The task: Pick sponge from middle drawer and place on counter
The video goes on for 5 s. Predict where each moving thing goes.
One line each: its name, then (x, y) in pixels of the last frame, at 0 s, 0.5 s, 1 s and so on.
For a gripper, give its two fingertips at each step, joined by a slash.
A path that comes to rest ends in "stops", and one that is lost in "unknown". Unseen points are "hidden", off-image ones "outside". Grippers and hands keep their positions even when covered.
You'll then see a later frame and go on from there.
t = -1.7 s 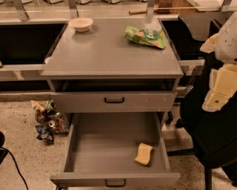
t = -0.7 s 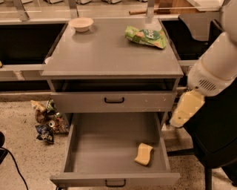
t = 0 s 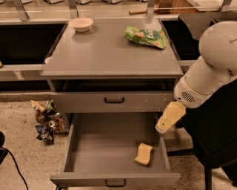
robot gripper with yellow fingers: (158, 130)/(178, 105) (152, 129)/(173, 117) (141, 131)/(166, 124) (127, 133)/(157, 127) (121, 137)/(154, 132) (119, 141)/(153, 138) (117, 145)/(151, 144) (118, 149)/(152, 150) (119, 151)/(151, 153) (120, 153)/(152, 155) (124, 154)/(155, 156)

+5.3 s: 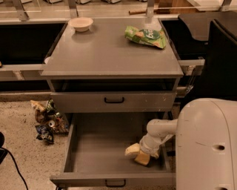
yellow sponge: (144, 154) (144, 154) (142, 154) (143, 154) (144, 153) (144, 149) (143, 137) (144, 126) (145, 121) (146, 111) (147, 87)
robot gripper with yellow fingers: (126, 154)/(156, 157) (133, 155)/(156, 157) (136, 156)/(147, 157) (138, 156)/(145, 154) (139, 154)/(144, 151) (138, 152)/(144, 148) (138, 142)/(143, 138) (139, 133)/(143, 128) (139, 129)/(143, 124) (139, 120)/(144, 114) (141, 98)/(146, 90)

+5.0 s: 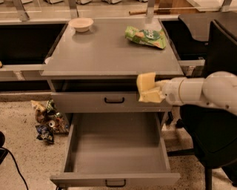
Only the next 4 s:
yellow sponge: (147, 87) (143, 77) (139, 67) (134, 57) (125, 46) (116, 35) (108, 33) (106, 37) (105, 40)
robot gripper with yellow fingers: (141, 98)/(146, 90) (138, 89)/(143, 80) (134, 79)/(140, 69) (130, 70)/(136, 59) (122, 60)/(128, 48) (115, 50)/(120, 37) (107, 48)/(113, 36) (105, 52)/(110, 39) (104, 55)/(108, 42)

